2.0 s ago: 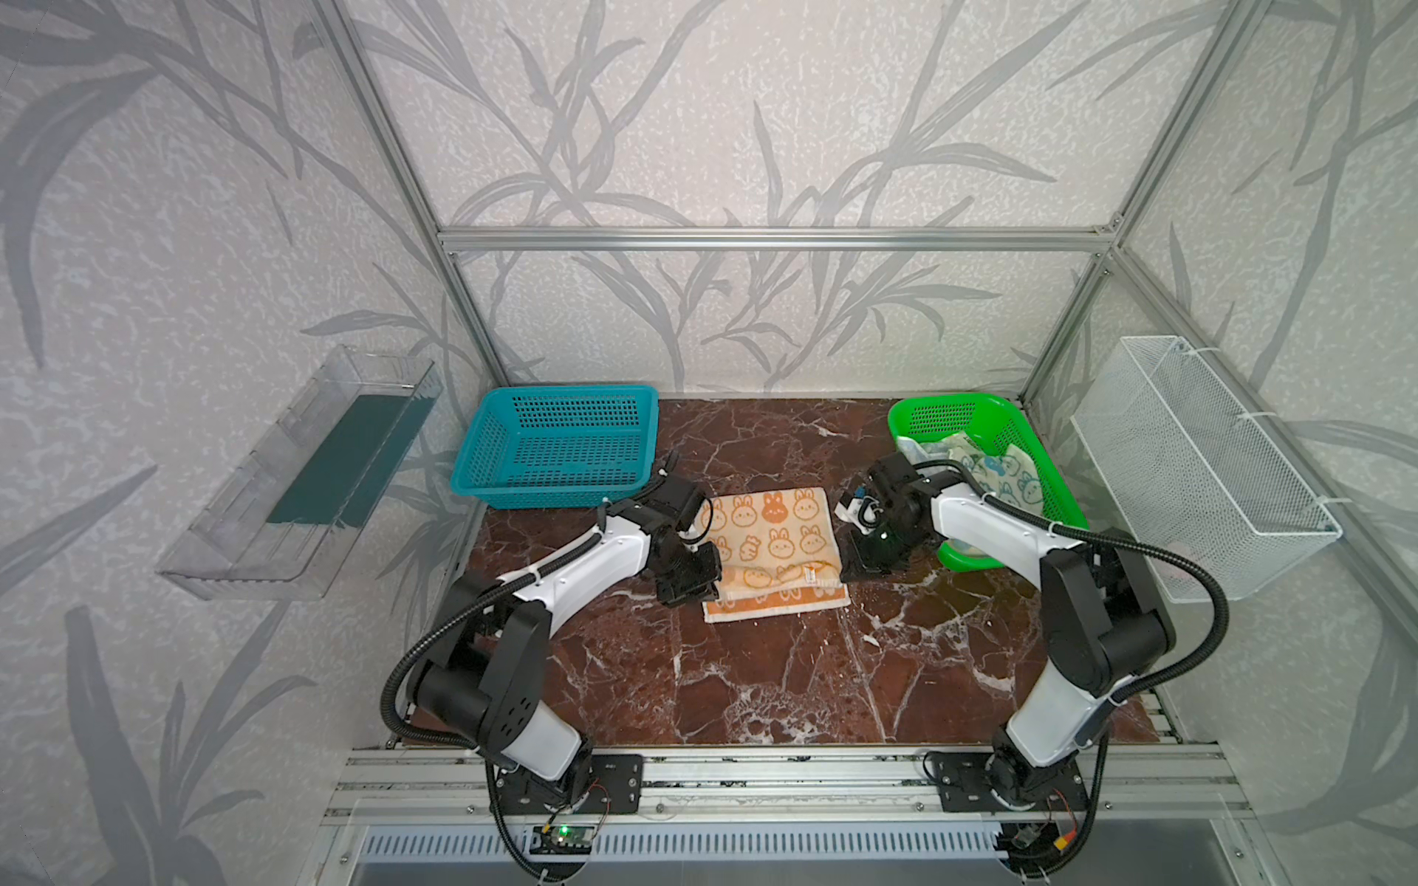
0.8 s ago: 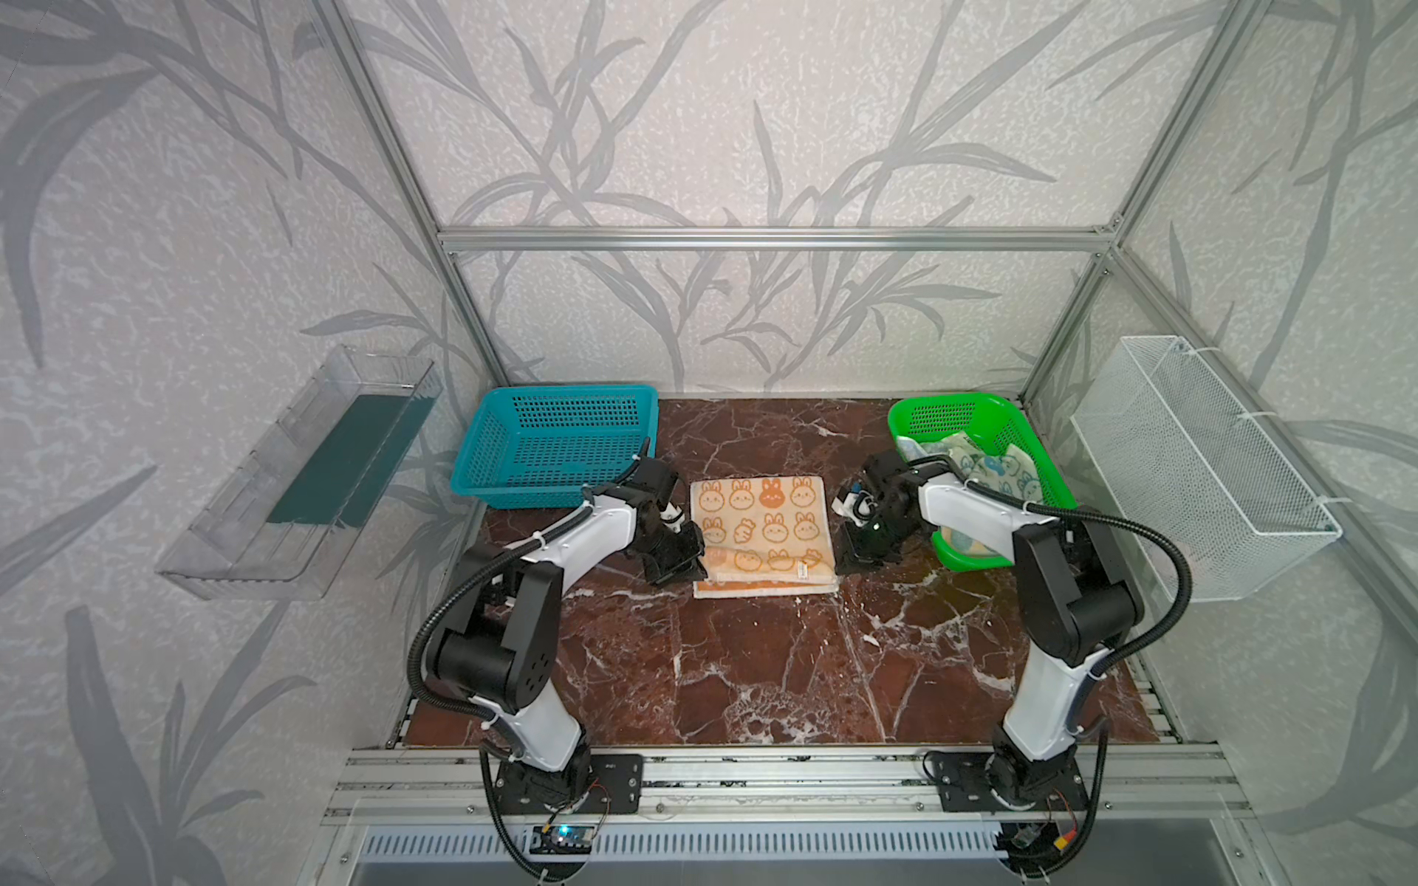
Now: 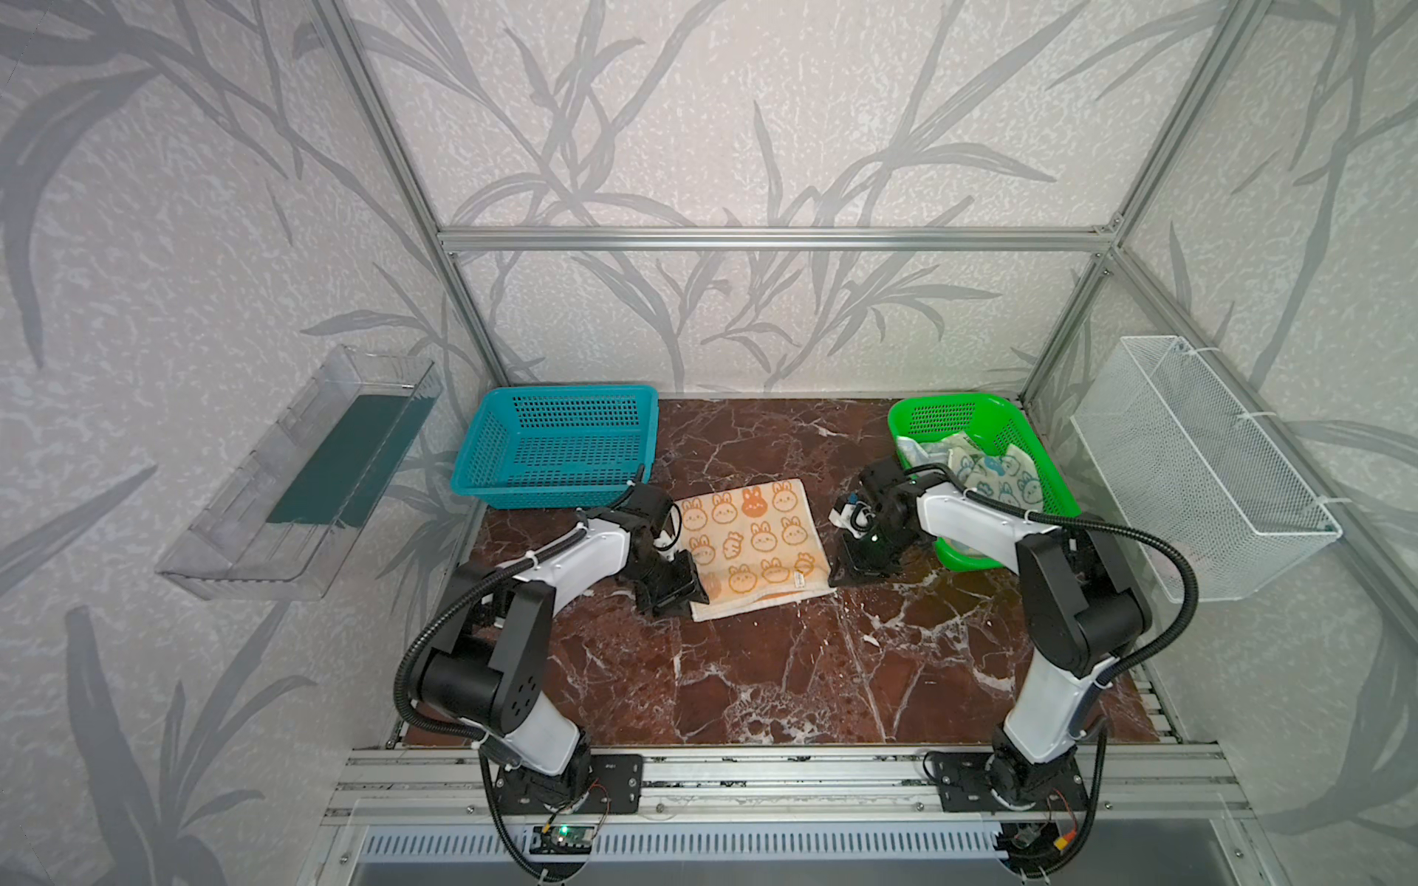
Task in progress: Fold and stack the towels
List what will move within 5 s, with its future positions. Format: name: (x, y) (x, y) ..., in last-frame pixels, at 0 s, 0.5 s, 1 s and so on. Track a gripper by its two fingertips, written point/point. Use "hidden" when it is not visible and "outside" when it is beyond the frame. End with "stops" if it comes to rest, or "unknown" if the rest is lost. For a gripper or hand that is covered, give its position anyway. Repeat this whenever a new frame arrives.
orange rabbit-print towel: (751, 547) (752, 548) (755, 549) (772, 549) (779, 549) (778, 549) (782, 538) stops
robot's left gripper: (690, 613)/(709, 602) (692, 549)/(736, 522) (710, 550)/(752, 524) (744, 570)/(788, 546) (731, 529)/(771, 500) (716, 567)/(757, 539) stops
robot's right gripper: (829, 585)/(843, 586) (786, 567)/(815, 574) (785, 566)/(816, 577) (810, 530)/(848, 545) (798, 550)/(832, 567) (788, 558)/(821, 577) (803, 533)/(838, 548) (790, 563)/(827, 575) (781, 551)/(818, 565) (778, 541)/(813, 555) (784, 536)/(820, 549)

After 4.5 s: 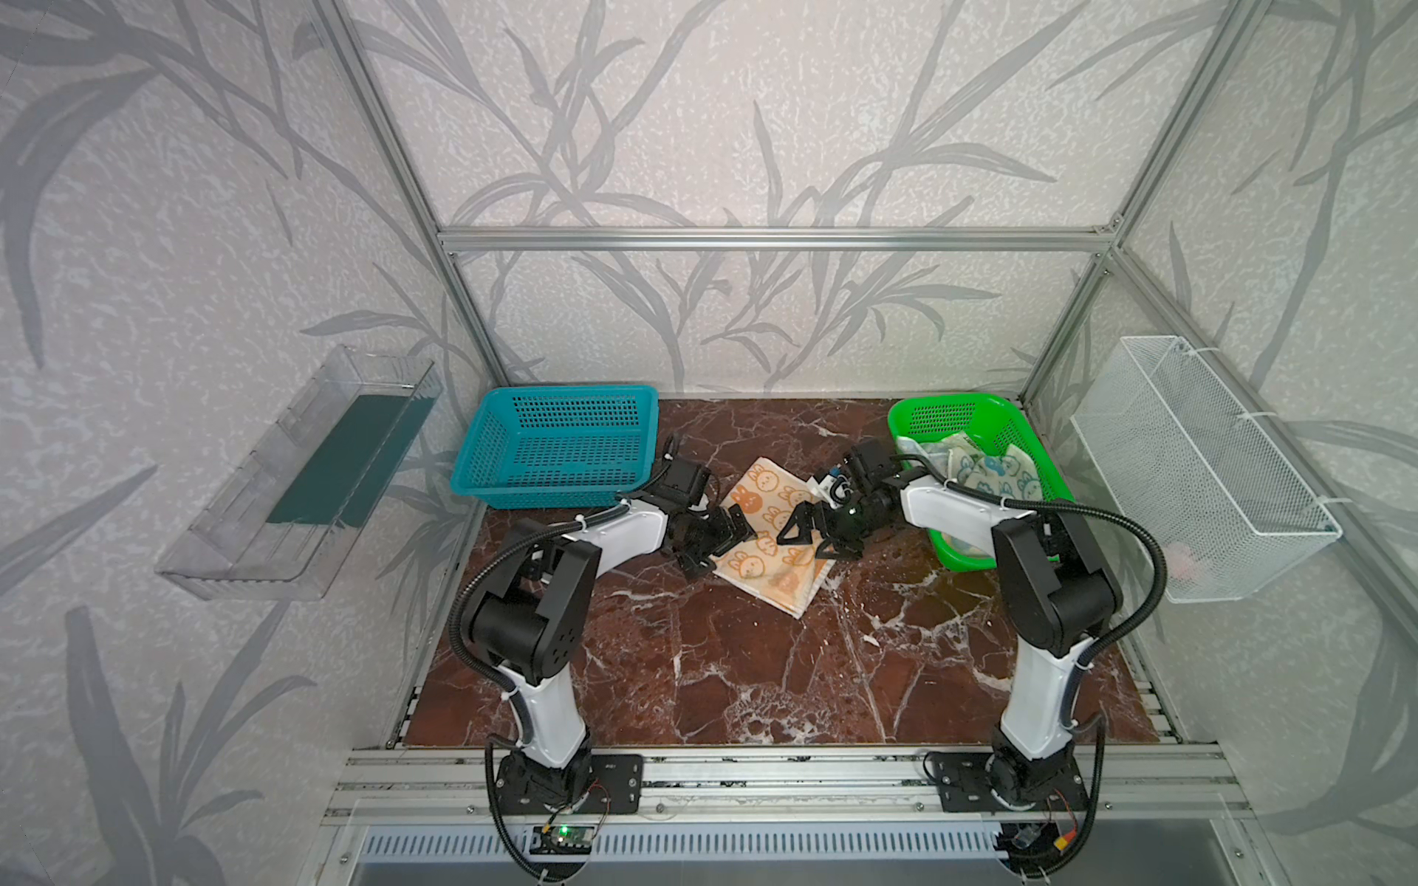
robot's left gripper: (715, 567)/(755, 538) (715, 567)/(755, 538) (714, 567)/(754, 539) (728, 533)/(768, 505) (733, 548)/(773, 521) (730, 554)/(769, 526) (727, 553)/(767, 526) (716, 533)/(761, 513) (701, 575)/(747, 555) (708, 550)/(754, 534) (708, 525)/(755, 511)
robot's right gripper: (778, 542)/(814, 555) (784, 535)/(819, 548) (784, 541)/(819, 556) (797, 558)/(826, 578) (789, 560)/(809, 576) (796, 571)/(806, 579) (807, 576)/(820, 582) (815, 490)/(851, 501) (799, 518)/(835, 531) (818, 567)/(855, 579) (823, 491)/(865, 499)

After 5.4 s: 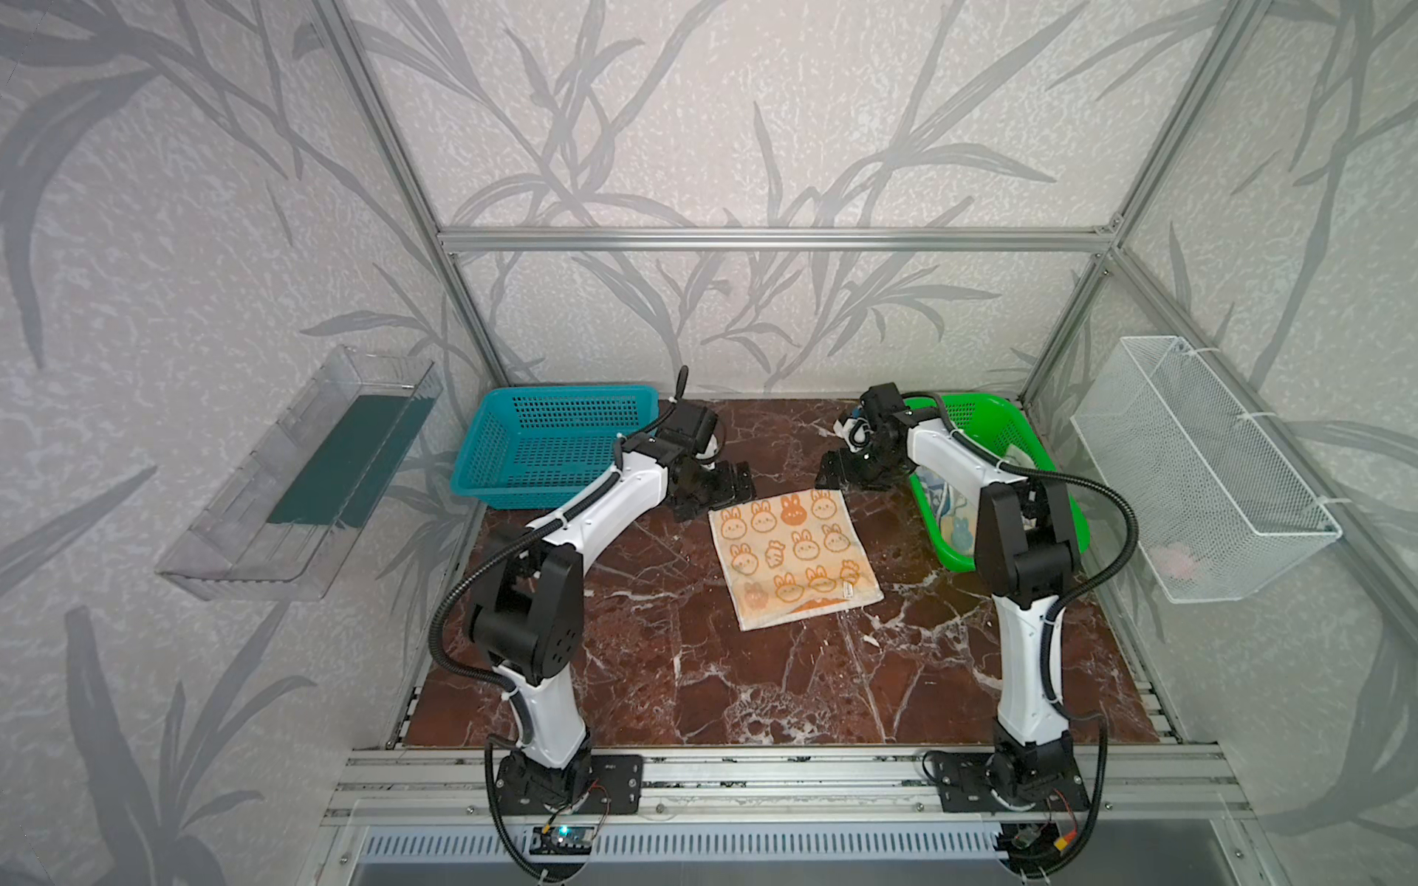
orange rabbit-print towel: (793, 556) (793, 556) (793, 556) (793, 556) (793, 556) (793, 556) (793, 556) (792, 556) (791, 522) (790, 498) (789, 488)
robot's left gripper: (709, 510)/(757, 496) (712, 519)/(759, 504) (713, 519)/(760, 505) (702, 532)/(750, 520) (703, 518)/(738, 513) (707, 518)/(731, 517) (711, 516)/(726, 516) (721, 513)/(722, 513) (716, 499)/(717, 499) (705, 389)/(706, 389) (689, 413)/(690, 413)
robot's right gripper: (817, 485)/(852, 487) (825, 489)/(846, 487) (824, 492)/(835, 490) (830, 495)/(832, 495) (829, 497)/(830, 496) (828, 497)/(830, 497) (827, 497)/(829, 497) (826, 497)/(828, 497) (834, 475)/(836, 475) (865, 421)/(867, 421) (900, 424)/(902, 423)

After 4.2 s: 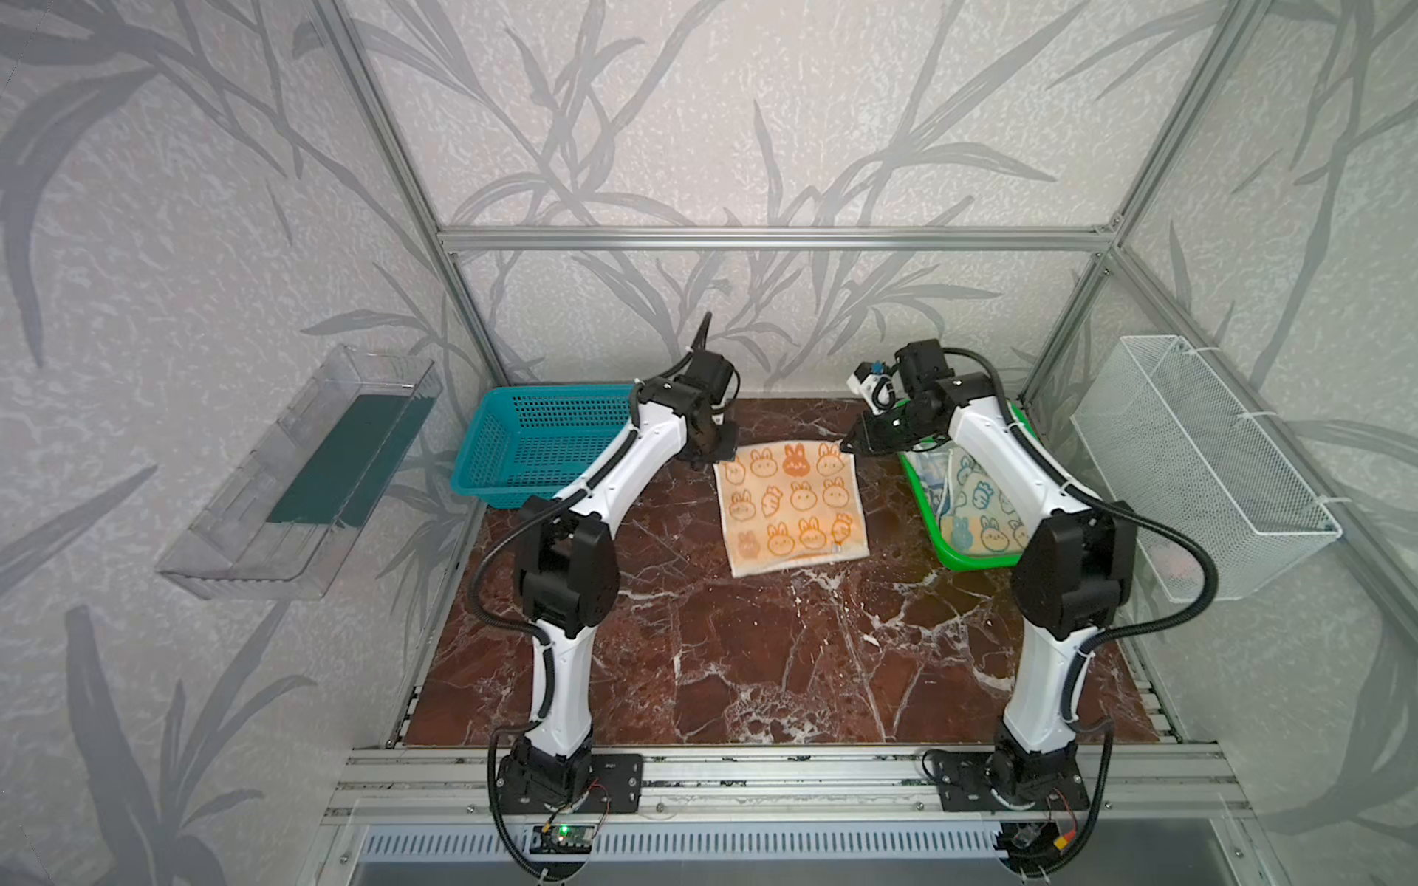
orange rabbit-print towel: (791, 505) (790, 495) (789, 485) (795, 475) (793, 489) (785, 501) (783, 505) (775, 552) stops
robot's left gripper: (716, 452)/(717, 452) (700, 388)/(701, 388) (689, 414)/(690, 414) (702, 407)/(703, 407) (689, 405)/(690, 405) (710, 467)/(711, 467) (696, 438)/(697, 438) (699, 485)/(700, 485) (708, 475)/(709, 475) (712, 480)/(712, 480) (705, 494)/(706, 494)
robot's right gripper: (843, 448)/(844, 448) (878, 410)/(880, 410) (886, 421)/(888, 421) (901, 427)/(902, 426) (868, 416)/(869, 416) (844, 474)/(846, 475) (878, 462)/(880, 461) (857, 508)/(859, 508) (835, 489)/(837, 489) (836, 502)/(838, 503) (836, 518)/(838, 518)

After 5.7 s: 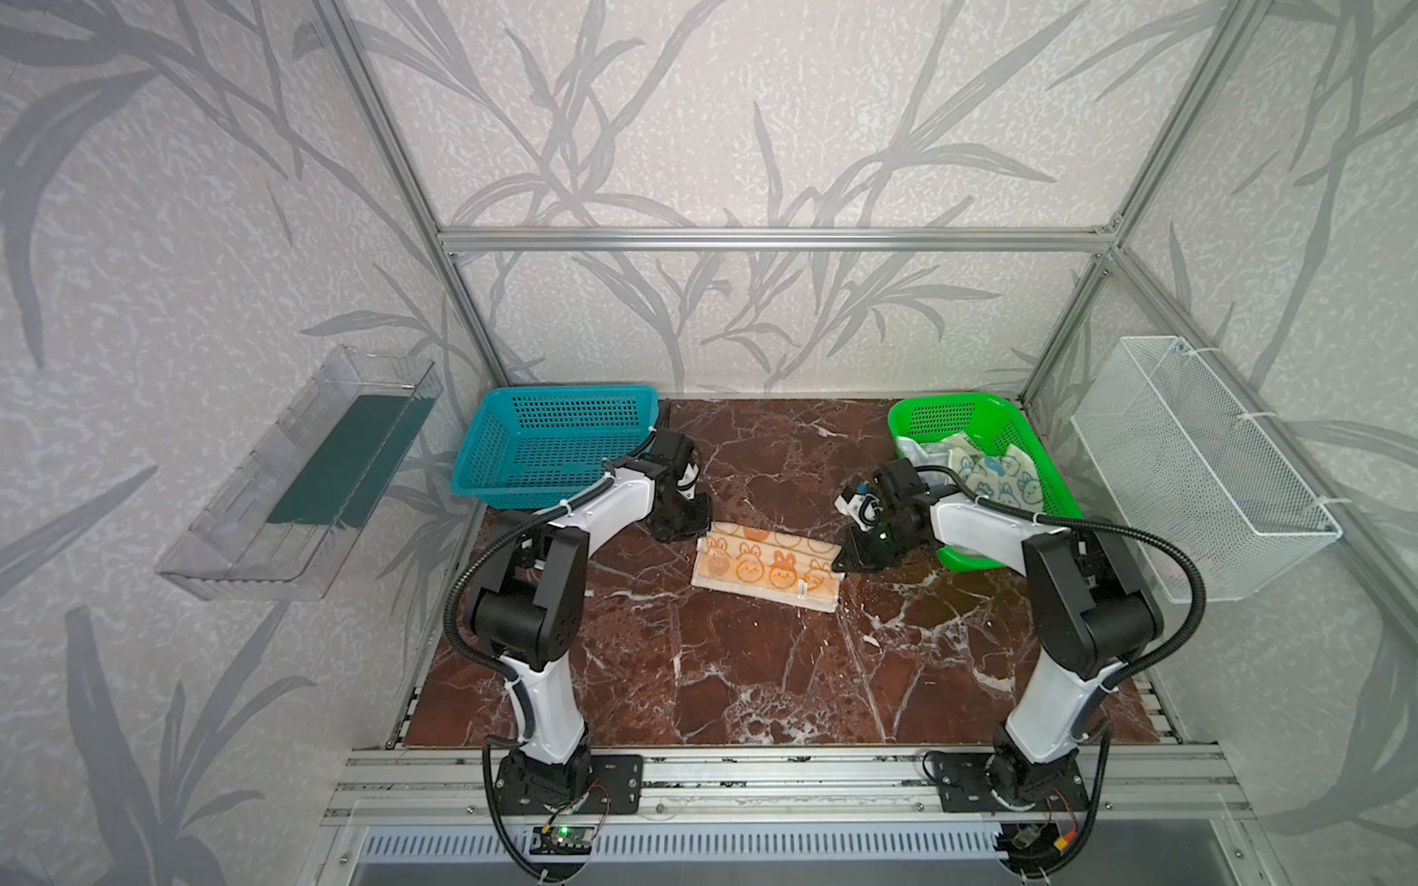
orange rabbit-print towel: (769, 565) (769, 568) (769, 571) (769, 574) (769, 574) (769, 576) (773, 570) (776, 567) (774, 567) (773, 567) (741, 514)
robot's left gripper: (702, 532)/(702, 532) (700, 535)/(701, 535) (703, 539)/(704, 539) (683, 543)/(706, 541) (721, 515)/(763, 503) (717, 574)/(759, 560) (702, 563)/(751, 551) (682, 572)/(728, 567) (693, 571)/(726, 570) (718, 570)/(719, 570) (704, 487)/(706, 487)
robot's right gripper: (836, 569)/(838, 569) (836, 567)/(838, 567) (835, 585)/(837, 585) (825, 593)/(848, 591) (800, 585)/(840, 587) (792, 600)/(832, 607) (806, 577)/(848, 581) (810, 572)/(852, 574) (814, 579)/(855, 582) (816, 589)/(857, 595) (801, 535)/(839, 538)

